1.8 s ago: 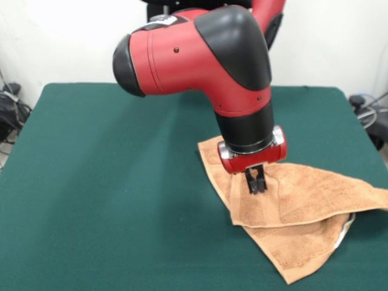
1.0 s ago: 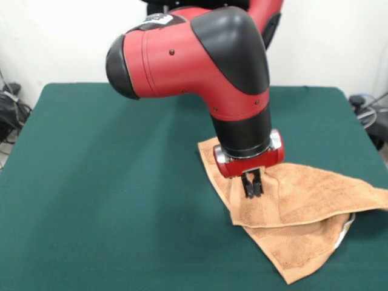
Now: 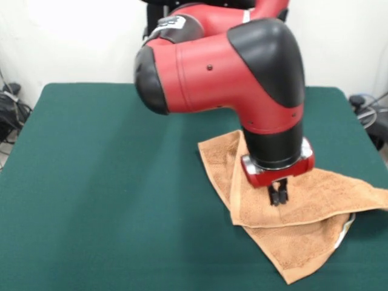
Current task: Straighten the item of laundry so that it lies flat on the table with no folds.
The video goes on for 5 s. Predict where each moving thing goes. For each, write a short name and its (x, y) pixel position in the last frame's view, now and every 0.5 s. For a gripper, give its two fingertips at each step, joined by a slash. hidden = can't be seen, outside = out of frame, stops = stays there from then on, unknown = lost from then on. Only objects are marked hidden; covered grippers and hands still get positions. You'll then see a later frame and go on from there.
orange towel: (283, 201) (283, 201) (283, 200) (284, 198) (287, 198) (286, 198) (284, 198) (277, 199) (273, 201) (269, 203) (261, 205)
gripper: (286, 204)/(286, 204) (289, 209)/(289, 209) (275, 189)/(275, 189) (277, 180)/(277, 180) (283, 185)/(283, 185) (282, 184)/(282, 184) (277, 185)/(277, 185) (265, 186)/(265, 186) (258, 188)/(258, 188) (251, 190)/(251, 190) (239, 193)/(239, 193)

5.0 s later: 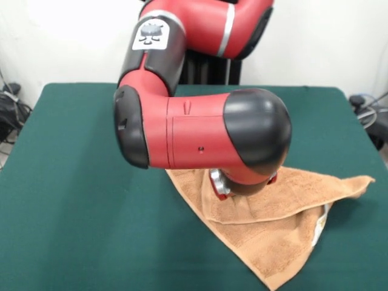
orange towel: (261, 205) (256, 207) (251, 209) (249, 210) (248, 210) (248, 211) (250, 212) (256, 214) (262, 216) (267, 216) (267, 216)
gripper: (240, 193)/(240, 193) (232, 195)/(232, 195) (225, 196)/(225, 196) (218, 196)/(218, 196) (214, 200)/(214, 200) (221, 208)/(221, 208) (236, 225)/(236, 225) (266, 235)/(266, 235) (303, 229)/(303, 229) (325, 222)/(325, 222) (323, 218)/(323, 218)

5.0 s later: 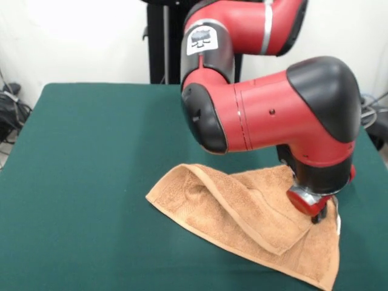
orange towel: (267, 216) (267, 216) (268, 216) (284, 220) (290, 221) (288, 218) (288, 217) stops
gripper: (323, 218)/(323, 218) (323, 218)/(323, 218) (329, 218)/(329, 218) (351, 228)/(351, 228) (359, 229)/(359, 229) (349, 222)/(349, 222) (346, 215)/(346, 215) (346, 217)/(346, 217) (344, 219)/(344, 219) (345, 221)/(345, 221) (345, 215)/(345, 215)

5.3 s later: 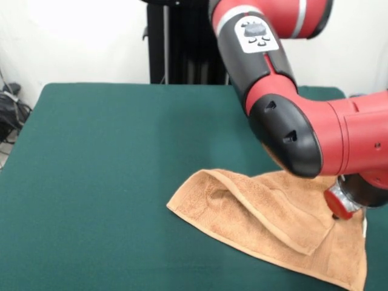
orange towel: (288, 214) (287, 211) (283, 205) (279, 199) (279, 199) (279, 199) (279, 199) (279, 199) (280, 210) (281, 234) (283, 253)
gripper: (344, 216)/(344, 216) (345, 214)/(345, 214) (329, 188)/(329, 188) (312, 175)/(312, 175) (299, 175)/(299, 175) (280, 177)/(280, 177) (271, 177)/(271, 177) (269, 179)/(269, 179) (268, 197)/(268, 197) (267, 224)/(267, 224) (268, 249)/(268, 249)

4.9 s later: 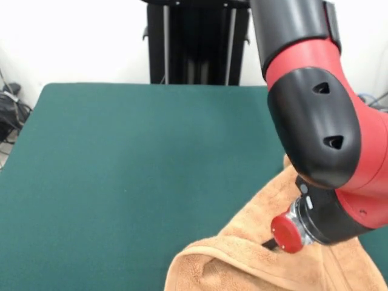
orange towel: (283, 253) (283, 255) (283, 255) (283, 255) (284, 255) (284, 255) (285, 256) (289, 259) (298, 255) (301, 253) (301, 253)
gripper: (268, 251)/(268, 251) (244, 176)/(244, 176) (236, 161)/(236, 161) (251, 199)/(251, 199) (279, 208)/(279, 208) (279, 194)/(279, 194) (297, 200)/(297, 200) (318, 232)/(318, 232) (335, 230)/(335, 230) (337, 225)/(337, 225) (336, 222)/(336, 222)

